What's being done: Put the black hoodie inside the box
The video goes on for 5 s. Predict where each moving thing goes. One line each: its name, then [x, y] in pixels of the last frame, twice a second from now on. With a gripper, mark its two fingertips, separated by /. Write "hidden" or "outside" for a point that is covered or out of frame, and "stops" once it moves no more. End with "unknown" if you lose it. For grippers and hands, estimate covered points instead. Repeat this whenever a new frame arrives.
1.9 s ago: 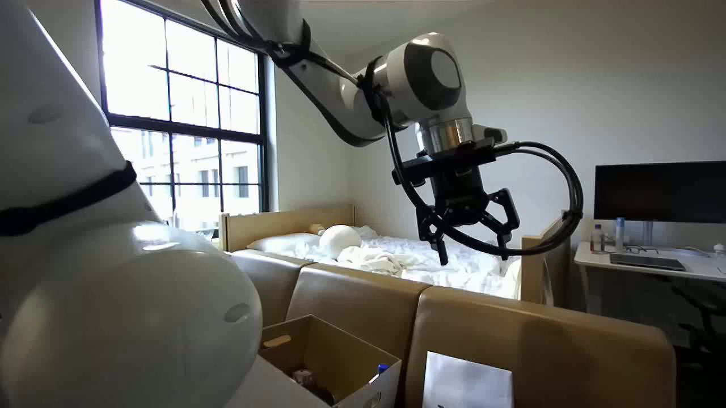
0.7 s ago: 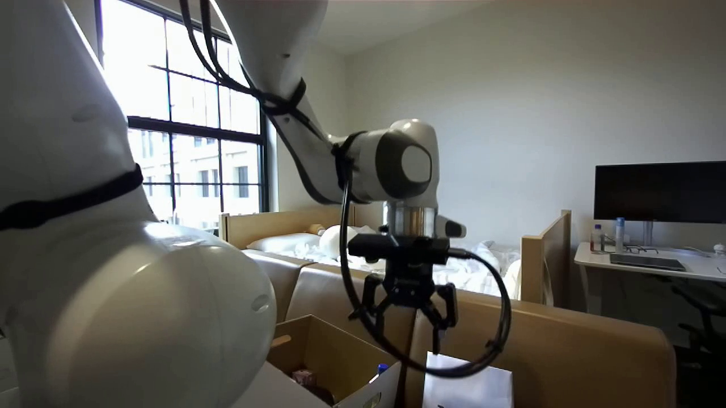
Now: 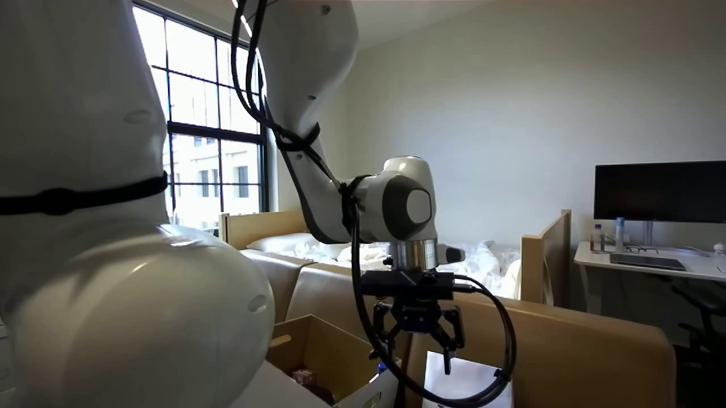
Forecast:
black hoodie: hidden hidden hidden hidden hidden hidden hidden hidden hidden [426, 387] [446, 354]
gripper: [446, 373]/[395, 366] [440, 394]/[391, 389] outside outside outside outside outside outside outside [433, 376]/[426, 377] [443, 285]/[437, 287]

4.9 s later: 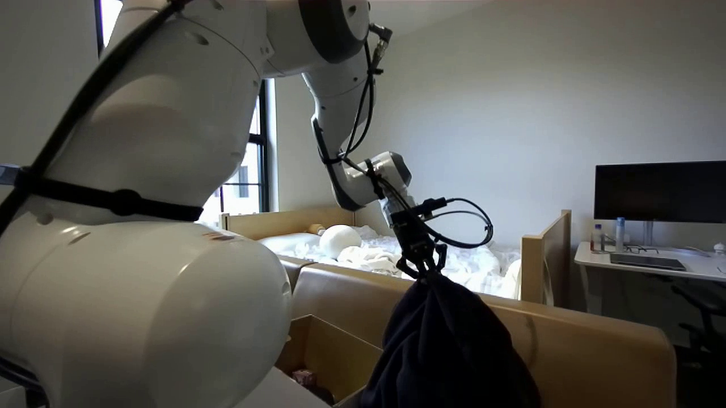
black hoodie: [447, 355] [444, 347] [444, 313] [439, 269] [415, 215] [382, 215] [361, 261] [359, 224] [352, 221] [343, 236] [335, 251]
gripper: [442, 291]/[437, 293] [441, 284]/[436, 286] [453, 222]/[449, 226] [448, 146]/[445, 150] [418, 76]/[416, 81] [387, 77]/[386, 82] [371, 137]/[369, 142] [365, 96]/[363, 101] [361, 83]/[360, 88] [350, 118]/[348, 122] [341, 120]/[338, 124]

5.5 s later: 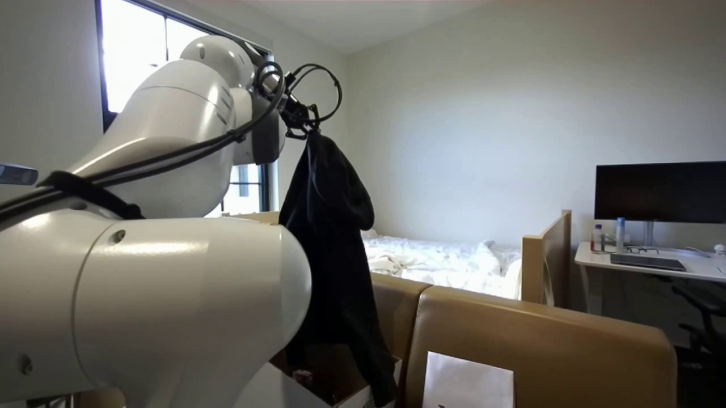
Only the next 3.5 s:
black hoodie: [328, 265] [327, 294] [326, 322] [326, 339] [327, 348] [329, 357] stops
gripper: [325, 141]/[322, 144] [327, 192]/[324, 195] [321, 238]/[316, 240] [313, 249]/[300, 255] [330, 244]/[305, 256] [328, 250]/[298, 259] [372, 231]/[344, 239] [452, 206]/[421, 217]

